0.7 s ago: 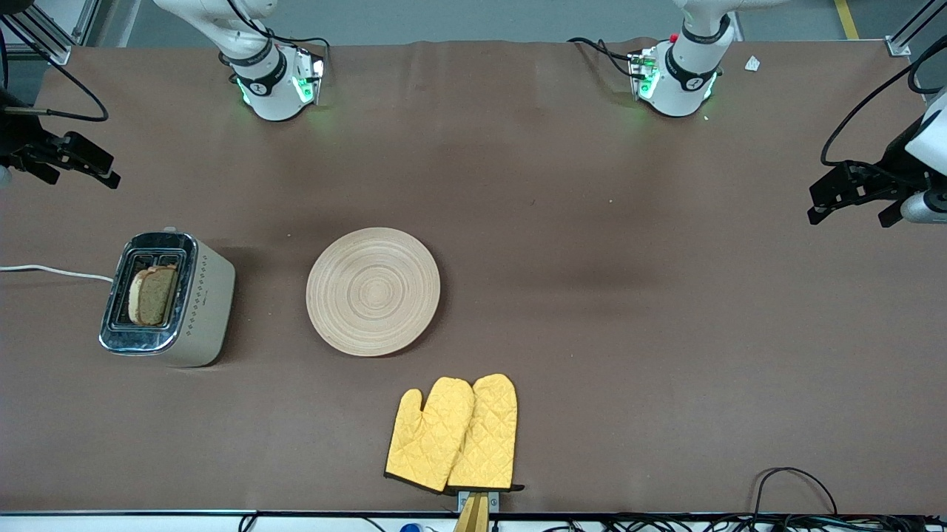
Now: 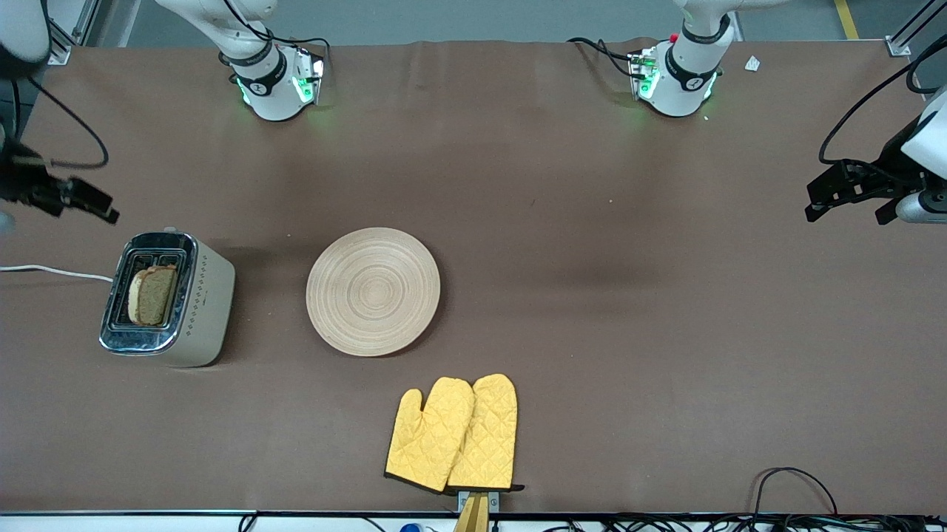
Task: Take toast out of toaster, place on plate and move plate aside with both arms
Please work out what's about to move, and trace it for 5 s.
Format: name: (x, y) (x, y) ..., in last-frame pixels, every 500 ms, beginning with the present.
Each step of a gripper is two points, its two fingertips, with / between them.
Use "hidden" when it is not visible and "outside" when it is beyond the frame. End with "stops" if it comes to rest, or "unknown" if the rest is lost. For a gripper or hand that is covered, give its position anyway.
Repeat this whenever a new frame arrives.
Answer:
slice of toast: (151, 296) (151, 296) (151, 296) (157, 292) (176, 282) (276, 285) (367, 286) (364, 293) (351, 301) stops
robot's left gripper: (810, 218)/(874, 220) (809, 218)/(873, 221) (809, 218)/(873, 221) (809, 218)/(873, 221) (809, 218)/(873, 221) (809, 218)/(872, 221) (785, 219)/(844, 223) (638, 262)/(671, 267) (469, 288)/(499, 285) (411, 286)/(440, 285) (418, 290)/(426, 291)
robot's right gripper: (63, 211)/(114, 218) (106, 282)/(149, 290) (122, 301)/(153, 306) (135, 310)/(140, 311) (124, 291)/(131, 291) (267, 305)/(272, 305) (364, 279)/(368, 280) (331, 301)/(336, 302) (296, 297)/(326, 301) (220, 276)/(251, 277) (115, 234)/(161, 235)

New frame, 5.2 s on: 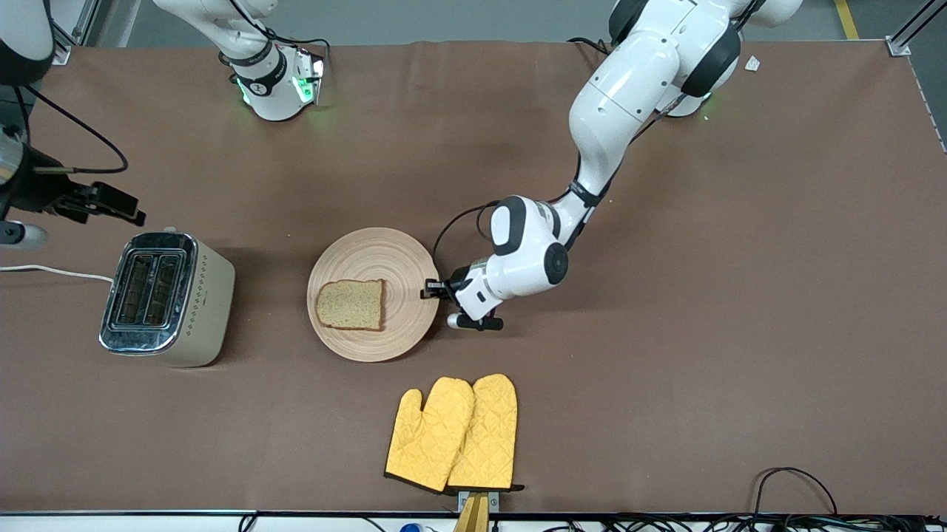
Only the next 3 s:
slice of toast: (351, 304) (445, 321) (576, 319) (647, 311) (656, 309) stops
round wooden plate: (373, 294) (473, 312) (607, 313) (673, 304) (681, 301) stops
robot's left gripper: (419, 295)/(425, 295) (511, 322)/(514, 323) (662, 330)/(664, 332) (733, 314)/(733, 316) (729, 312)/(728, 315) (758, 324)/(776, 346) (755, 289)/(810, 309)
robot's right gripper: (90, 219)/(141, 221) (47, 199)/(106, 204) stops

